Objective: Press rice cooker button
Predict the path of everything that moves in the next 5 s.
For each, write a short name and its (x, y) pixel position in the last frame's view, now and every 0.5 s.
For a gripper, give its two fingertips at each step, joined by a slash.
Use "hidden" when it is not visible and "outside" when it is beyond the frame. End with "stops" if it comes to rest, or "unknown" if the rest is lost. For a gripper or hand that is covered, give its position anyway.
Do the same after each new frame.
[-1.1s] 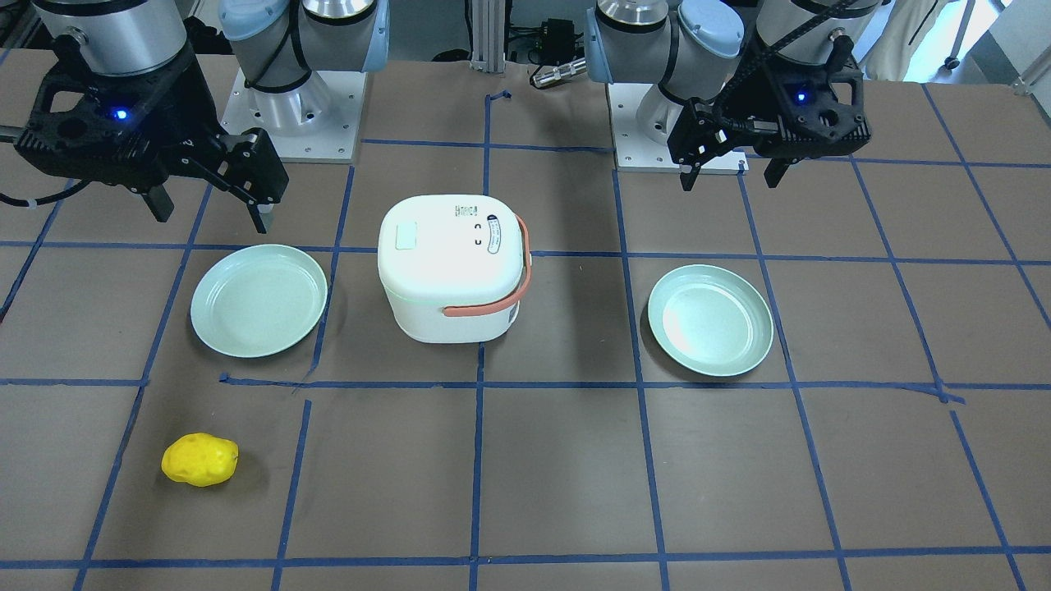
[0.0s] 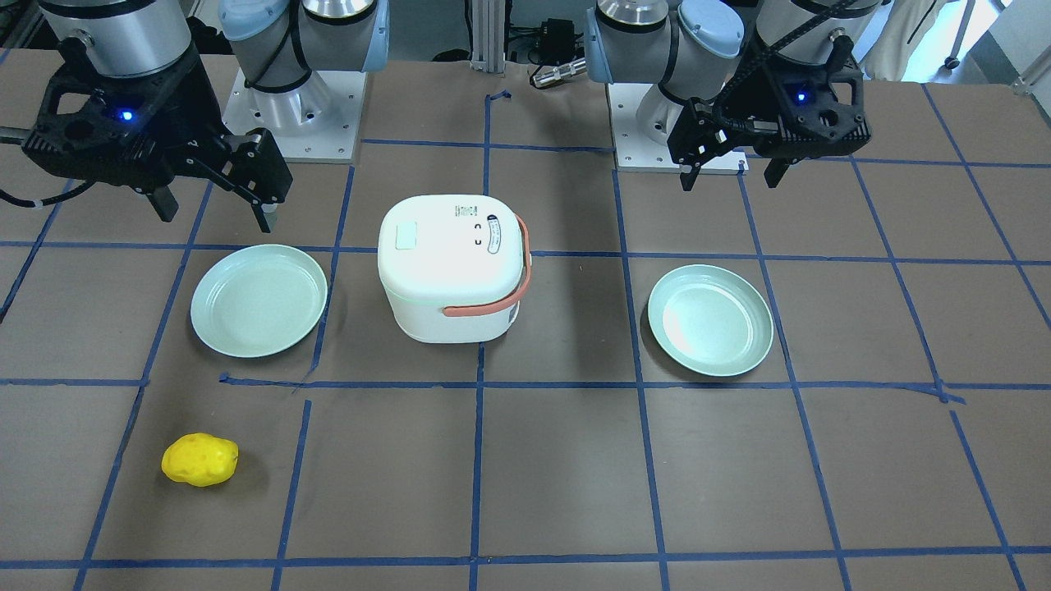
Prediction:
white rice cooker lid: (452, 248) (452, 248) (452, 248) (452, 248) (452, 248) (452, 248) (452, 248) (453, 245) (462, 229) (471, 213) (485, 206)
robot's right gripper: (265, 227)/(175, 215) (275, 224)/(191, 214) (333, 221)/(303, 219) (387, 228)/(372, 229) (398, 230)/(387, 231) (399, 231)/(396, 231) (402, 234)/(399, 234) (406, 235)/(402, 235) (408, 239)/(384, 240) (389, 242)/(313, 240) (307, 248)/(219, 244)

